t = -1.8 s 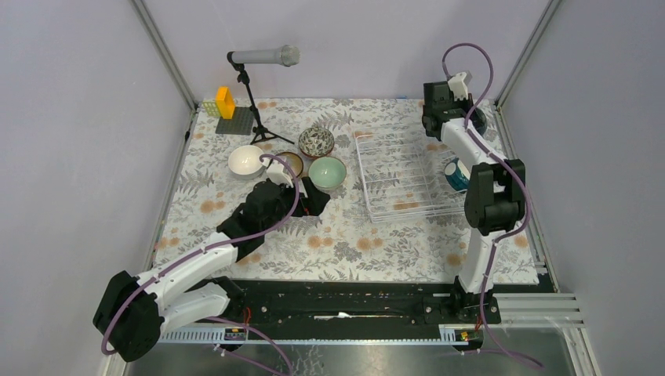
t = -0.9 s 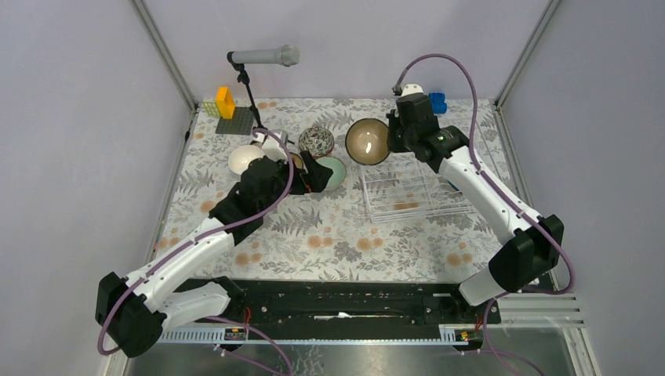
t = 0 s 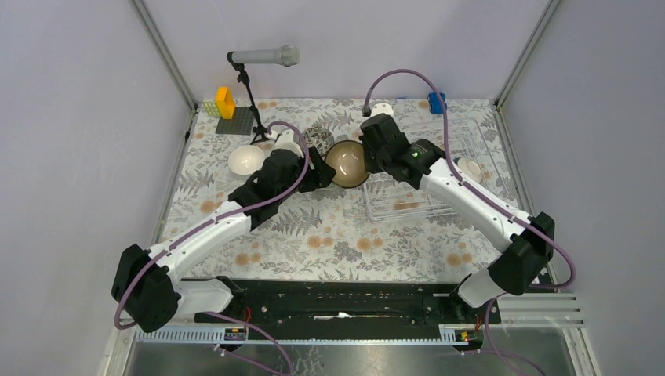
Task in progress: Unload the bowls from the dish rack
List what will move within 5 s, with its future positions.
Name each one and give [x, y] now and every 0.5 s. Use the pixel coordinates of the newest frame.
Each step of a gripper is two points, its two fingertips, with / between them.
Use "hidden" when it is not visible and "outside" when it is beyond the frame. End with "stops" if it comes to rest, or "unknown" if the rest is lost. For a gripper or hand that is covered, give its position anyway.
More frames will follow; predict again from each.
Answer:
dark bowl with tan interior: [347, 164] [342, 174] [337, 183] [315, 187] [288, 191] [261, 194] [252, 191] stops
robot's left gripper: [317, 174]/[334, 170] [316, 173]/[323, 171] [319, 180]/[320, 180] [306, 192]/[306, 192] [268, 200]/[268, 200] [243, 209]/[243, 209] [237, 207]/[237, 206] [236, 203]/[248, 187] [253, 196]/[271, 180] [297, 194]/[316, 189] [325, 203]/[344, 207]
robot's right gripper: [369, 160]/[369, 160] [360, 174]/[360, 174] [358, 174]/[358, 174] [339, 168]/[359, 162] [343, 170]/[372, 161] [359, 167]/[391, 160] [360, 173]/[392, 165] [359, 175]/[391, 168] [362, 172]/[394, 165] [408, 158]/[440, 159] [430, 161]/[462, 163]

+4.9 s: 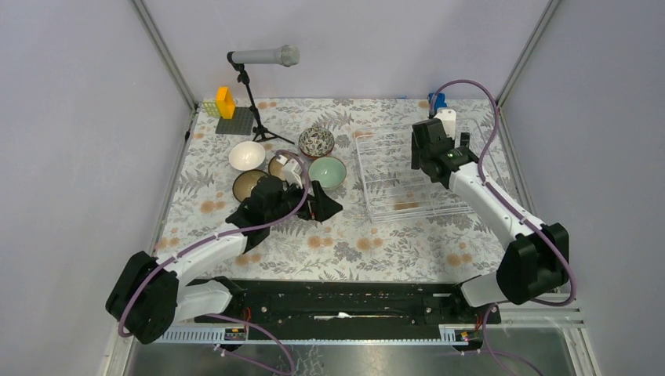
teal bowl with white interior: hidden [461, 173] [461, 173] [462, 173] [464, 172] [466, 171] [468, 169] [475, 167] [488, 154] [482, 141] [450, 136]
robot's left gripper: [323, 202]/[342, 206] [340, 199]/[360, 203] [346, 198]/[368, 199] [347, 194]/[369, 196] [345, 194]/[368, 195] [344, 193]/[367, 194] [343, 193]/[367, 194] [341, 191]/[365, 193] [339, 193]/[362, 195] [336, 194]/[360, 195] [332, 193]/[356, 195]
robot's right gripper: [426, 160]/[458, 162] [444, 172]/[473, 169] [450, 178]/[478, 172] [455, 179]/[475, 173] [464, 172]/[479, 168] [473, 165]/[487, 161] [476, 167]/[489, 163] [490, 167]/[493, 167] [499, 163]/[499, 163] [496, 148]/[496, 148] [468, 136]/[468, 136]

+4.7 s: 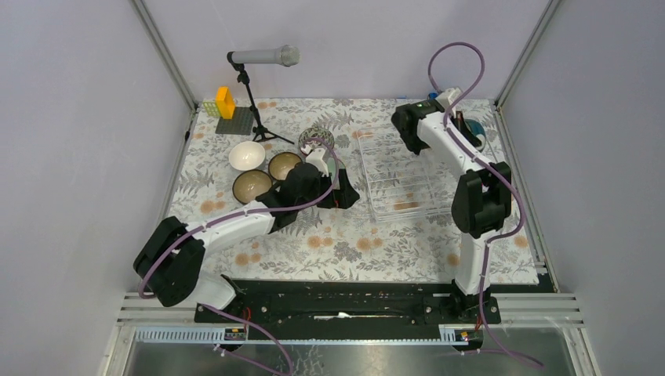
teal bowl with white interior: [471, 136] [435, 136] [400, 135] [371, 145] [350, 163] [336, 173] [325, 179] [321, 192] [310, 200] [303, 198] [301, 195]
robot's left gripper: [335, 193]/[359, 195] [330, 193]/[354, 195] [326, 190]/[350, 191] [321, 181]/[346, 182] [312, 175]/[339, 173] [306, 177]/[328, 173] [307, 180]/[309, 179] [302, 192]/[303, 192] [297, 205]/[298, 205] [285, 213]/[286, 213] [286, 206]/[286, 206]
robot's right gripper: [481, 142]/[481, 142] [463, 134]/[463, 134] [419, 153]/[419, 153] [394, 149]/[394, 149] [369, 160]/[369, 160] [357, 167]/[357, 167] [343, 173]/[344, 173] [323, 175]/[348, 167] [339, 182]/[369, 174] [351, 184]/[382, 177] [362, 190]/[389, 185]

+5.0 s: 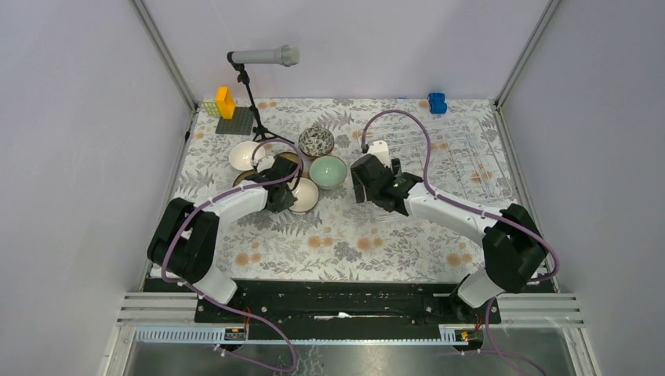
white wire dish rack: [427, 170] [429, 167] [430, 165] [431, 146] [427, 136] [423, 131] stops
robot's left gripper: [285, 205]/[286, 205] [282, 202]/[285, 201] [281, 196]/[286, 193] [278, 191]/[284, 188] [272, 188]/[280, 183] [269, 188]/[280, 183] [274, 185]/[296, 178] [269, 191]/[292, 185] [256, 188]/[281, 184] [236, 186]/[265, 180] [226, 186]/[253, 179]
robot's right gripper: [364, 190]/[390, 185] [371, 188]/[379, 187] [373, 178]/[373, 178] [375, 155]/[375, 155] [363, 141]/[363, 141] [349, 127]/[373, 119] [392, 136]/[426, 134] [424, 176]/[456, 181] [441, 189]/[471, 198] [445, 190]/[474, 198] [448, 180]/[477, 189]

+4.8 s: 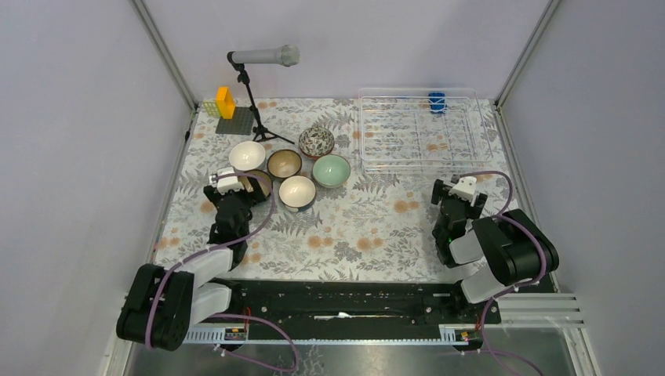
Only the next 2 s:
robot's right gripper: [448, 185]/[477, 194] [445, 178]/[474, 185] [439, 178]/[467, 182] [433, 179]/[461, 181] [432, 179]/[460, 180]

